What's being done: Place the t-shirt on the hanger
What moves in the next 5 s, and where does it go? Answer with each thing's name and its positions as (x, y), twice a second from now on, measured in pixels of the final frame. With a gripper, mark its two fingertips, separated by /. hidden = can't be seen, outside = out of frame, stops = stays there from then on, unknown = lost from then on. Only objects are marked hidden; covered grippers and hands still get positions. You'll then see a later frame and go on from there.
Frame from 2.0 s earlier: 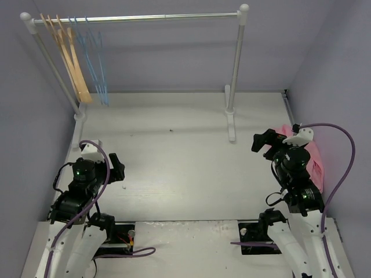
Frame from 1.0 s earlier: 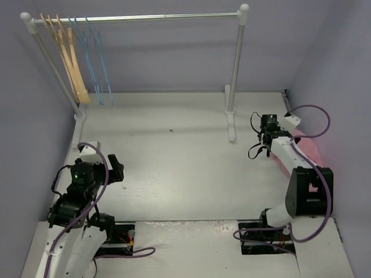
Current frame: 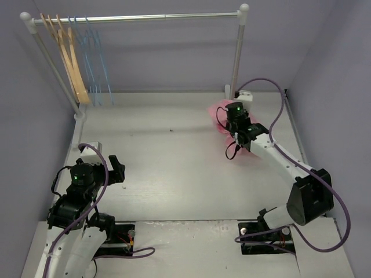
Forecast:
pink t-shirt: (235, 127) (200, 139) (192, 147) (190, 146) (183, 144) (173, 139) (162, 142) (155, 161) stops
robot's left gripper: (105, 167)/(123, 166) (112, 168)/(128, 167) (154, 153)/(168, 155) (179, 135)/(191, 137) (178, 139)/(178, 139) (146, 87)/(146, 87) (135, 152)/(141, 152) (133, 163)/(144, 162) (125, 110)/(138, 109) (107, 68)/(120, 67) (95, 62)/(106, 61)
robot's right gripper: (232, 122)/(233, 122) (187, 147)/(203, 142) (227, 131)/(240, 134) (222, 137)/(233, 139) (225, 135)/(226, 135) (217, 79)/(217, 79) (196, 149)/(208, 145) (197, 152)/(206, 149) (195, 154)/(204, 150) (196, 152)/(206, 148) (197, 156)/(207, 151)

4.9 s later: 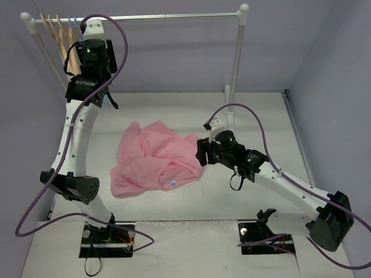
blue wire hanger: (100, 63) (100, 63) (104, 60) (111, 48) (123, 86) (141, 149) (145, 166) (144, 166) (145, 165) (149, 168) (153, 165)
robot's left gripper: (94, 62)/(106, 61) (100, 70)/(108, 69) (106, 67)/(107, 67) (111, 54)/(112, 54) (119, 84)/(119, 84) (140, 152)/(140, 152) (142, 168)/(143, 168) (142, 169)/(142, 169) (142, 169)/(143, 169) (146, 171)/(146, 171) (151, 170)/(151, 171)
robot's right gripper: (197, 156)/(207, 151) (197, 157)/(207, 152) (196, 158)/(206, 153) (197, 158)/(206, 153) (198, 157)/(207, 153) (197, 168)/(205, 165) (193, 178)/(200, 174) (194, 169)/(194, 168) (196, 159)/(198, 158) (198, 161)/(202, 159) (199, 160)/(200, 160)

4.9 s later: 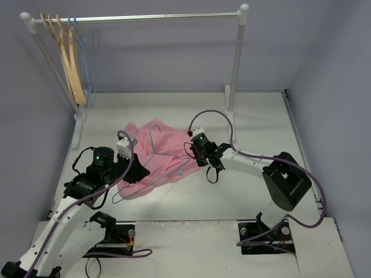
pink t-shirt: (158, 158) (159, 157) (161, 155) (172, 151) (180, 148) (181, 148) (181, 147) (180, 147) (182, 136) (184, 141) (186, 142)
blue wire hanger: (152, 167) (157, 160) (163, 152) (169, 143) (172, 139) (173, 139) (171, 139) (170, 138) (169, 128) (171, 134) (173, 135)
robot's left gripper: (149, 171)/(149, 171) (157, 170)/(157, 170) (163, 158)/(163, 158) (170, 143)/(170, 143) (177, 148)/(177, 148) (175, 147)/(175, 147) (173, 146)/(174, 146) (173, 145)/(173, 145) (174, 140)/(174, 140) (178, 141)/(178, 141) (174, 143)/(174, 143)
robot's right gripper: (200, 160)/(200, 160) (196, 154)/(196, 154) (190, 140)/(190, 140) (192, 104)/(192, 104) (181, 127)/(188, 122) (199, 129)/(201, 128) (198, 126)/(207, 123) (190, 125)/(196, 123) (189, 93)/(189, 93) (175, 110)/(175, 110) (185, 134)/(185, 134)

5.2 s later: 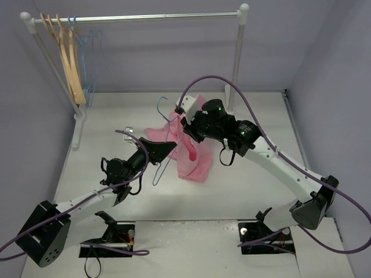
blue wire hanger: (173, 133) (173, 126) (178, 127) (180, 127) (182, 129) (184, 130) (187, 131) (189, 131) (190, 123) (192, 106) (190, 109)
robot's left gripper: (175, 142)/(175, 142) (177, 135)/(177, 135) (178, 137)/(178, 138) (178, 138)/(178, 138) (180, 141)/(180, 141) (184, 142)/(184, 143) (185, 144)/(185, 144) (186, 140)/(186, 140) (155, 117)/(163, 117) (144, 130)/(152, 128) (174, 150)/(183, 147)
robot's right gripper: (183, 131)/(183, 131) (167, 128)/(167, 128) (176, 134)/(182, 123) (202, 113)/(210, 100) (192, 119)/(195, 104) (190, 118)/(191, 105) (191, 115)/(191, 106) (194, 116)/(194, 115) (202, 119)/(203, 118) (206, 104)/(207, 103) (202, 110)/(202, 109)

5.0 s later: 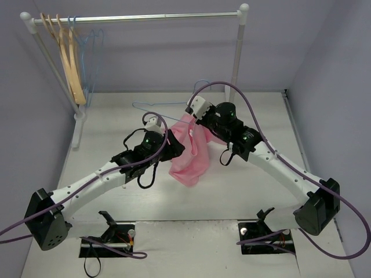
pink t-shirt: (188, 144) (188, 144) (188, 144) (187, 144) (175, 136) (167, 131) (166, 127) (168, 130) (169, 139) (171, 137) (171, 136)
blue wire hanger: (190, 109) (190, 111) (190, 111) (192, 109) (195, 109) (194, 112) (190, 110) (184, 110) (184, 119) (184, 121) (182, 122)
robot's left gripper: (175, 149)/(183, 147) (184, 147)/(192, 145) (188, 149)/(194, 147) (182, 146)/(182, 146) (144, 116)/(144, 116) (134, 109)/(134, 109) (144, 101)/(144, 101) (153, 103)/(154, 103) (150, 118)/(150, 118) (153, 109)/(153, 109) (157, 106)/(159, 105)
robot's right gripper: (202, 111)/(202, 110) (202, 113)/(202, 112) (202, 112)/(202, 111) (205, 111)/(206, 110) (210, 111)/(210, 110) (211, 113)/(212, 112) (204, 111)/(204, 110) (196, 103)/(196, 103) (198, 121)/(199, 120) (195, 124)/(195, 124) (193, 126)/(193, 125)

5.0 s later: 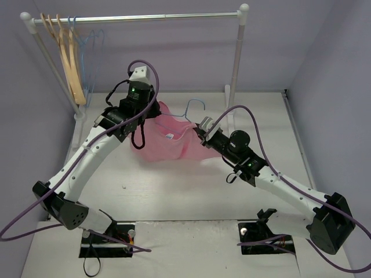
pink t-shirt: (171, 136) (171, 136) (170, 141) (169, 143) (168, 144) (168, 145) (168, 147) (156, 126) (143, 84) (142, 113) (130, 102)
blue wire hanger: (181, 122) (183, 120) (182, 127) (180, 130) (179, 132) (179, 128) (180, 127) (162, 96) (132, 36) (139, 63) (120, 43)
robot's left gripper: (157, 106)/(158, 106) (151, 92)/(162, 93) (133, 96)/(143, 102) (143, 121)/(148, 128) (144, 131)/(149, 138) (149, 135)/(149, 135) (149, 135)/(149, 135) (133, 117)/(134, 117) (101, 66)/(102, 67) (116, 85)/(116, 86) (103, 65)/(104, 66)
robot's right gripper: (192, 126)/(193, 125) (194, 125)/(195, 124) (192, 130)/(192, 130) (190, 133)/(190, 133) (189, 134)/(189, 134) (190, 131)/(190, 131) (191, 127)/(194, 121) (209, 114)/(221, 102) (215, 110)/(229, 97) (214, 112)/(228, 99) (213, 113)/(226, 100)

